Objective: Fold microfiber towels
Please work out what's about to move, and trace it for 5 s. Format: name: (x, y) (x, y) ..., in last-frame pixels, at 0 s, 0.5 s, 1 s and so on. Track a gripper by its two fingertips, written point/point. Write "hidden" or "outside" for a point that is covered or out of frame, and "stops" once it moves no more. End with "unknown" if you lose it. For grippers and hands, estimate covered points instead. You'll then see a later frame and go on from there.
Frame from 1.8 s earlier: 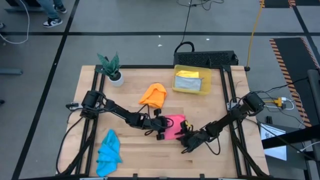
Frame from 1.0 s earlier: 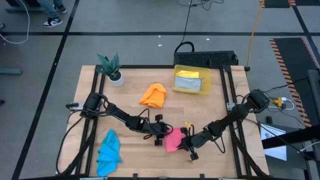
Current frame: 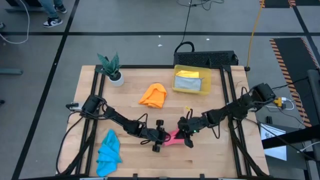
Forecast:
pink microfiber towel: (174, 137) (172, 136) (171, 135) (170, 134) (170, 133) (170, 133) (170, 132) (170, 132) stops
robot's left gripper: (170, 135)/(169, 139) (165, 127)/(165, 131) (163, 126)/(164, 131) (165, 134)/(165, 139) (167, 128)/(167, 133) (163, 129)/(164, 134) (162, 129)/(163, 133) (164, 130)/(164, 134) (159, 128)/(159, 132) stops
robot's right gripper: (174, 138)/(174, 138) (175, 132)/(175, 132) (173, 133)/(173, 133) (170, 129)/(170, 129) (169, 130)/(169, 128) (171, 125)/(171, 122) (174, 127)/(174, 126) (172, 126)/(172, 126) (173, 125)/(173, 125) (175, 132)/(174, 129) (170, 139)/(168, 132)

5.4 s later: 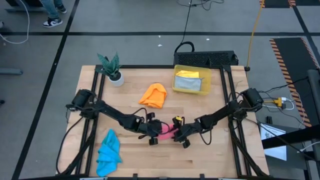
pink microfiber towel: (167, 131) (167, 131) (168, 130) (168, 129) (168, 128) (167, 129) (166, 128) (171, 120) (187, 88) (199, 72) (200, 75)
robot's left gripper: (162, 127)/(162, 131) (160, 128)/(161, 132) (162, 127)/(163, 132) (162, 126)/(162, 130) (162, 126)/(162, 130) (162, 126)/(162, 130) (163, 125)/(163, 130) (153, 122)/(154, 126) stops
robot's right gripper: (171, 137)/(169, 131) (172, 140)/(169, 132) (171, 138)/(169, 131) (170, 140)/(168, 131) (169, 134)/(167, 128) (168, 136)/(166, 130) (169, 130)/(168, 127) (171, 127)/(171, 126) (188, 86)/(189, 85) (200, 69)/(201, 69) (197, 78)/(197, 78)

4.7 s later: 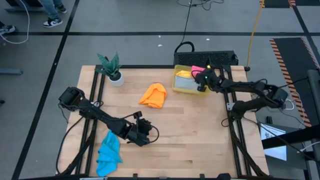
pink microfiber towel: (202, 73) (199, 76) (198, 78) (198, 79) (198, 80) (198, 80) (201, 80) stops
robot's left gripper: (151, 122)/(152, 127) (151, 122)/(153, 127) (151, 122)/(153, 126) (152, 122)/(153, 126) (153, 122)/(154, 126) (153, 122)/(154, 126) (153, 122)/(155, 126) (152, 119)/(153, 124) (145, 102)/(148, 106) (146, 94)/(149, 97) (147, 95)/(150, 98)
robot's right gripper: (200, 74)/(200, 73) (197, 80)/(198, 78) (197, 84)/(199, 78) (197, 81)/(200, 76) (195, 78)/(195, 78) (198, 76)/(198, 76) (206, 79)/(206, 79) (204, 74)/(204, 74) (188, 101)/(188, 101) (186, 107)/(186, 107) (187, 106)/(187, 106)

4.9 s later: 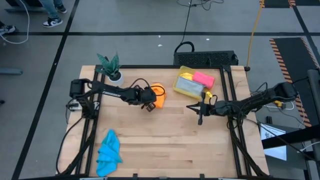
orange microfiber towel: (154, 96) (154, 96) (157, 111) (170, 118) (155, 105) (153, 105) (152, 105) (154, 107) (162, 116) (168, 123) (167, 123)
robot's left gripper: (147, 95)/(149, 98) (147, 93)/(147, 94) (161, 104)/(161, 104) (161, 99)/(161, 99) (137, 94)/(138, 94) (138, 104)/(139, 105) (151, 116)/(152, 117) (158, 119)/(158, 120) (157, 122)/(157, 123) (159, 125)/(159, 126) (169, 130)/(169, 131)
robot's right gripper: (186, 106)/(186, 106) (187, 111)/(187, 111) (188, 118)/(188, 118) (184, 124)/(184, 119) (183, 124)/(183, 119) (174, 122)/(174, 117) (166, 118)/(167, 115) (171, 117)/(171, 117) (179, 124)/(179, 124) (183, 128)/(182, 128) (180, 128)/(180, 128)

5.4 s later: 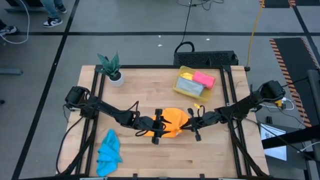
orange microfiber towel: (167, 123) (167, 123) (167, 123) (167, 123) (168, 124) (166, 124) (162, 121) (163, 121) (163, 120) (163, 120) (168, 133)
robot's left gripper: (172, 124)/(171, 132) (175, 122)/(175, 128) (177, 125)/(177, 129) (179, 123)/(179, 127) (178, 124)/(178, 124) (170, 111)/(170, 111) (163, 99)/(163, 99) (164, 102)/(164, 102) (163, 102)/(163, 102) (163, 103)/(163, 103) (163, 107)/(164, 107)
robot's right gripper: (180, 128)/(180, 128) (180, 128)/(180, 128) (180, 128)/(180, 128) (180, 128)/(180, 128) (181, 129)/(180, 125) (186, 123)/(186, 118) (185, 122)/(185, 115) (183, 121)/(183, 114) (180, 121)/(180, 115) (180, 115)/(180, 112) (184, 109)/(184, 109)

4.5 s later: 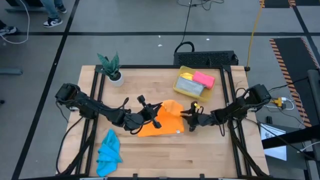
orange microfiber towel: (163, 120) (168, 133) (173, 145) (178, 158) (175, 129) (174, 119) (173, 122) stops
robot's left gripper: (163, 103)/(163, 103) (163, 107)/(164, 107) (161, 134)/(161, 135) (160, 137)/(160, 137) (159, 103)/(159, 103) (155, 101)/(155, 101) (157, 121)/(157, 121) (153, 126)/(153, 127) (153, 124)/(154, 131) (153, 124)/(153, 128) (153, 127)/(153, 129)
robot's right gripper: (180, 115)/(180, 112) (184, 109)/(184, 109) (195, 132)/(195, 132) (204, 136)/(204, 136) (197, 101)/(197, 101) (195, 103)/(195, 103) (192, 122)/(192, 122) (192, 127)/(192, 127) stops

